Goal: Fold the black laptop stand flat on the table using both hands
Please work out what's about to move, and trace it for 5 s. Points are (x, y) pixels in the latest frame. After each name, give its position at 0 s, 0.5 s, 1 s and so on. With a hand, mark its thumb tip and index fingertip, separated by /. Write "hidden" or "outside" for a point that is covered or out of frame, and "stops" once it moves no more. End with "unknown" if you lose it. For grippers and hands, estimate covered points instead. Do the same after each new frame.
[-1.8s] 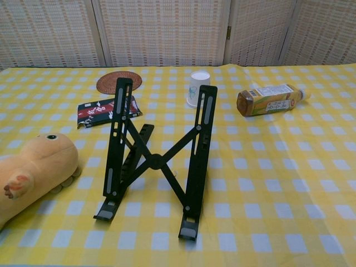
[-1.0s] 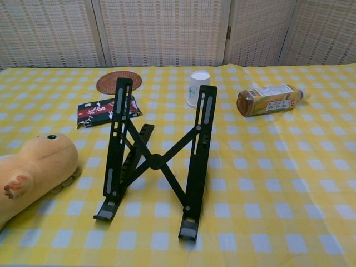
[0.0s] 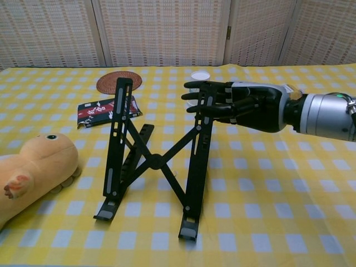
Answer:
black laptop stand: (157, 159) (149, 157) (146, 161) (141, 169) (139, 172) (139, 172) (139, 172) (139, 173) (140, 174) stops
left robot hand: outside (0, 120)/(14, 59) (12, 154)/(69, 85) (28, 176)/(84, 108) (50, 194)/(95, 139) (73, 197)/(100, 157) (85, 191)/(105, 156) (88, 192)/(108, 158) (91, 192)/(110, 160) (93, 193)/(112, 163) (93, 193)/(111, 164)
right robot hand: (199, 111)/(184, 85) (177, 107)/(152, 88) (187, 116)/(141, 88) (198, 138)/(136, 98) (204, 149)/(134, 105) (205, 148)/(138, 105) (207, 146)/(143, 104) (208, 148)/(145, 107) (207, 149)/(147, 108) (184, 151)/(140, 115) (188, 166)/(152, 135)

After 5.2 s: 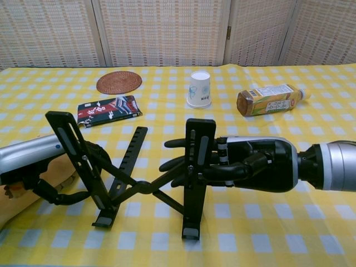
black laptop stand: (141, 176) (142, 181) (144, 183) (143, 183) (142, 180) (146, 172) (153, 167) (154, 173) stops
left robot hand: (92, 193)/(111, 164) (94, 194)/(113, 167) (95, 193)/(114, 168) (92, 192)/(112, 168) (89, 191)/(109, 166) (89, 189)/(108, 159) (91, 187)/(112, 155) (87, 191)/(108, 160) (86, 196)/(107, 156) (83, 195)/(104, 155) (82, 195)/(103, 154)
right robot hand: (200, 174)/(164, 145) (209, 188)/(170, 158) (216, 198)/(177, 163) (215, 220)/(177, 167) (190, 221)/(162, 164) (189, 205)/(166, 151) (199, 191)/(176, 149) (211, 209)/(186, 170) (223, 194)/(209, 168) (217, 194)/(206, 170) (217, 195)/(205, 171)

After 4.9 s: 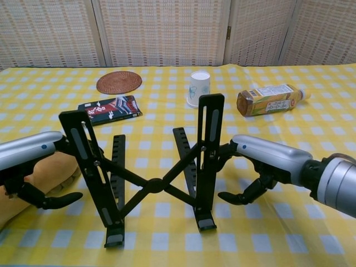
black laptop stand: (154, 174) (154, 174) (155, 178) (151, 179) (153, 168) (159, 155) (157, 162) (157, 165) (157, 165) (154, 167) (149, 168)
left robot hand: (82, 195)/(103, 154) (82, 195)/(103, 155) (81, 195)/(102, 154) (79, 189)/(105, 161) (66, 175)/(100, 125) (53, 150)/(84, 92) (59, 149)/(91, 95) (76, 152)/(111, 102) (87, 155)/(122, 107) (97, 157)/(132, 111) (101, 152)/(134, 111)
right robot hand: (218, 195)/(206, 171) (214, 199)/(202, 174) (211, 203)/(197, 174) (205, 197)/(188, 161) (190, 171)/(170, 119) (191, 141)/(180, 94) (208, 132)/(190, 86) (231, 155)/(194, 107) (228, 167)/(182, 120) (210, 170)/(163, 129) (201, 177)/(149, 137)

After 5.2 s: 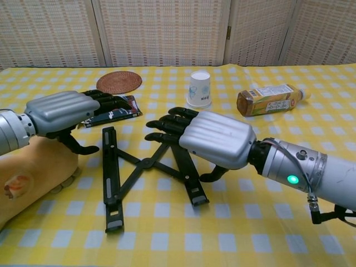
black laptop stand: (147, 169) (146, 170) (146, 170) (146, 170) (144, 171) (140, 172) (138, 174) (138, 178) (138, 182) stops
left robot hand: (99, 149)/(132, 108) (106, 148)/(134, 110) (91, 151)/(120, 112) (97, 159)/(126, 115) (97, 159)/(126, 115) (99, 162)/(126, 117) (101, 164)/(129, 122) (109, 167)/(136, 124) (110, 164)/(137, 118) (93, 145)/(121, 95) (78, 134)/(105, 81)
right robot hand: (199, 179)/(145, 138) (202, 166)/(149, 122) (202, 161)/(170, 130) (199, 168)/(165, 142) (191, 174)/(157, 150) (185, 177)/(150, 155) (178, 180)/(143, 159) (169, 184)/(134, 160) (165, 185)/(126, 159) (173, 196)/(112, 171) (175, 202)/(101, 186)

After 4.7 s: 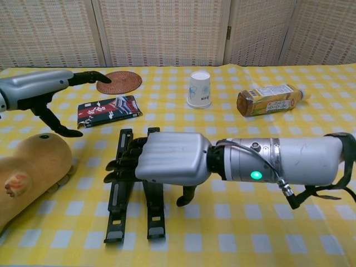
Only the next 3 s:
black laptop stand: (137, 183) (137, 183) (140, 182) (143, 180) stops
left robot hand: (83, 135)/(111, 82) (74, 133)/(100, 80) (69, 132)/(93, 79) (67, 130)/(92, 77) (62, 120)/(85, 66) (0, 92)/(11, 36) outside
right robot hand: (178, 204)/(104, 181) (172, 201)/(98, 189) (166, 197)/(107, 193) (162, 193)/(122, 187) (167, 177)/(100, 152) (277, 115)/(235, 52) outside

